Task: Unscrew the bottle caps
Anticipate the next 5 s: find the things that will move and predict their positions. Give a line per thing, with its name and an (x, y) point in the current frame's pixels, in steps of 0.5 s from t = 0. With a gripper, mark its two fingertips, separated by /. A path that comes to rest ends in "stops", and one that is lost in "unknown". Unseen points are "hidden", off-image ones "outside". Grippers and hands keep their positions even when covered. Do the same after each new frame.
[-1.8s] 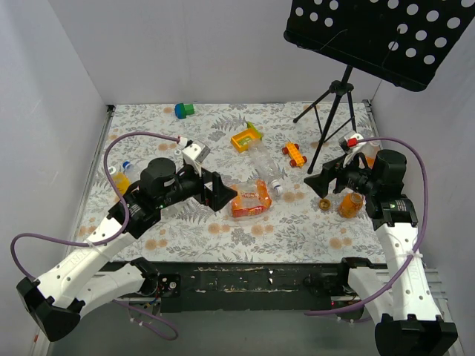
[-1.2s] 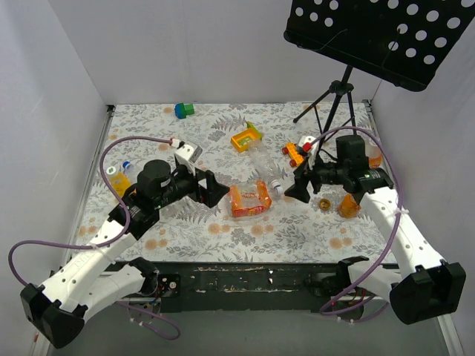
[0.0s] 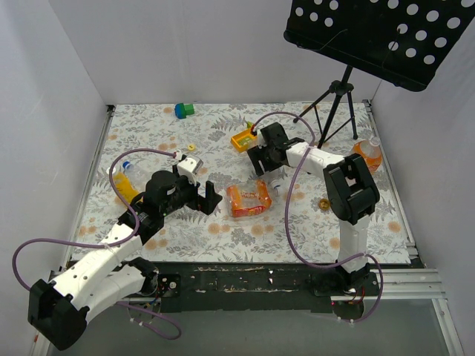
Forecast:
clear plastic bottle: (264, 163) (263, 156) (272, 180) (274, 207) (273, 219) (271, 221) (269, 222) (259, 230) (253, 228) (247, 222) (245, 208)
white and blue bottle cap: (276, 185) (278, 179) (304, 189) hidden hidden hidden hidden hidden hidden (273, 209) (271, 196)
robot's left gripper: (200, 184)/(222, 196) (201, 183)/(222, 196) (215, 179)/(232, 190) (238, 198)/(247, 200) (255, 213)/(263, 214) (265, 220)/(273, 221) (267, 229)/(274, 229) (258, 234)/(263, 238) (242, 238)/(245, 248) (232, 226)/(235, 242) (231, 208)/(236, 225)
robot's right gripper: (258, 173)/(274, 165) (262, 166)/(270, 160) (273, 180)/(275, 168) (285, 216)/(280, 202) (282, 222)/(275, 209) (282, 222)/(275, 210) (281, 224)/(275, 211) (282, 230)/(272, 206) (293, 217)/(288, 189) (278, 214)/(277, 189) (272, 212)/(272, 193)

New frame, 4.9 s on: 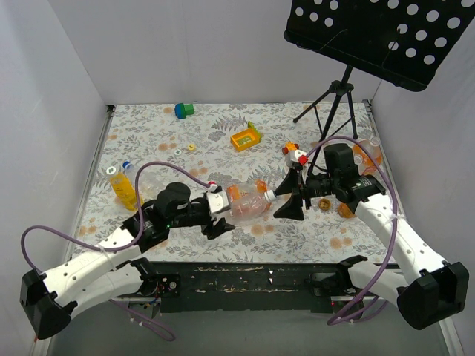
clear plastic bottle: (245, 208) (248, 206) (247, 208) (247, 212) (250, 221) (251, 227) (249, 228) (246, 226) (246, 223) (249, 222) (251, 222)
white and blue bottle cap: (270, 196) (273, 194) (272, 196) (273, 202) (276, 213) (278, 220) (276, 221) (272, 218) (272, 215) (275, 214) (277, 215)
robot's left gripper: (231, 209)/(236, 226) (233, 205)/(238, 223) (232, 207)/(237, 224) (232, 209)/(237, 227) (235, 225)/(237, 241) (236, 227)/(238, 243) (232, 227)/(234, 243) (231, 224)/(233, 240) (232, 221)/(235, 237) (233, 222)/(235, 238) (237, 224)/(238, 240)
robot's right gripper: (273, 214)/(273, 193) (269, 209)/(269, 193) (269, 208)/(267, 194) (269, 205)/(268, 198) (275, 223)/(272, 213) (276, 225)/(273, 215) (280, 227)/(276, 202) (276, 217)/(277, 198) (272, 218)/(273, 208) (274, 220)/(273, 213) (279, 218)/(276, 208)

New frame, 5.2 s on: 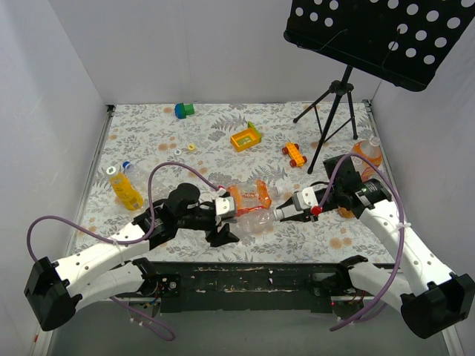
white and blue bottle cap: (278, 214) (276, 218) (274, 217) (272, 209) (274, 203) (275, 205) (277, 211) (277, 215) stops
robot's left gripper: (237, 224)/(239, 240) (235, 227)/(237, 243) (232, 227)/(234, 244) (233, 218)/(237, 234) (235, 216)/(240, 231) (235, 215)/(240, 230) (236, 222)/(238, 238) stops
robot's right gripper: (279, 218)/(276, 208) (282, 222)/(277, 198) (286, 221)/(284, 196) (280, 203)/(283, 184) (274, 199)/(277, 189) (275, 201)/(276, 198) (278, 213)/(276, 206) (279, 217)/(276, 202) (277, 208)/(278, 190) (274, 213)/(276, 203) (274, 215)/(275, 211)

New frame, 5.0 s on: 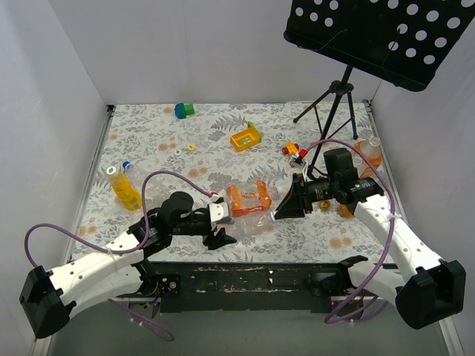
robot's right gripper: (274, 215)/(275, 211) (278, 213)/(275, 204) (279, 212)/(276, 202) (280, 211)/(277, 190) (278, 206)/(280, 192) (275, 209)/(277, 201) (274, 208)/(275, 206) (279, 208)/(276, 200) (281, 212)/(278, 204) (279, 214)/(276, 206) (279, 216)/(276, 208)

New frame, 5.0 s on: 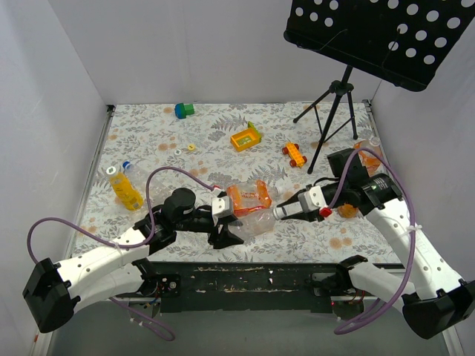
robot's right gripper: (280, 217)/(276, 207) (283, 215)/(278, 194) (277, 202)/(281, 190) (274, 204)/(278, 197) (277, 206)/(276, 201) (282, 213)/(279, 205) (282, 216)/(279, 208) (283, 220)/(279, 202) (285, 218)/(283, 200) (279, 218)/(281, 206) (278, 214)/(280, 208)

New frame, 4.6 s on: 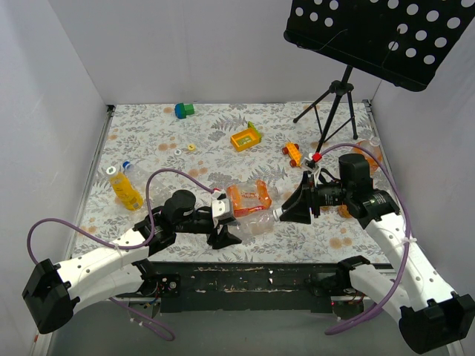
clear plastic bottle: (252, 223) (254, 222) (255, 221) (254, 221) (251, 223) (234, 197) (208, 158) (187, 149) (189, 151) (190, 151) (201, 157)
white and blue bottle cap: (278, 214) (280, 213) (282, 212) (284, 210) (288, 207) hidden hidden hidden hidden (212, 152) (212, 153)
robot's left gripper: (240, 226)/(242, 241) (240, 225)/(242, 239) (242, 224)/(244, 239) (242, 223)/(244, 238) (239, 227)/(241, 242) (232, 214)/(237, 229) (198, 166)/(212, 174) (178, 164)/(194, 169) stops
robot's right gripper: (279, 217)/(281, 206) (279, 213)/(279, 210) (284, 215)/(281, 207) (286, 214)/(283, 206) (289, 213)/(287, 204) (287, 194)/(287, 186) (262, 169)/(264, 163) (226, 144)/(229, 141) (215, 152)/(219, 150) (213, 147)/(219, 145) (213, 154)/(223, 148)

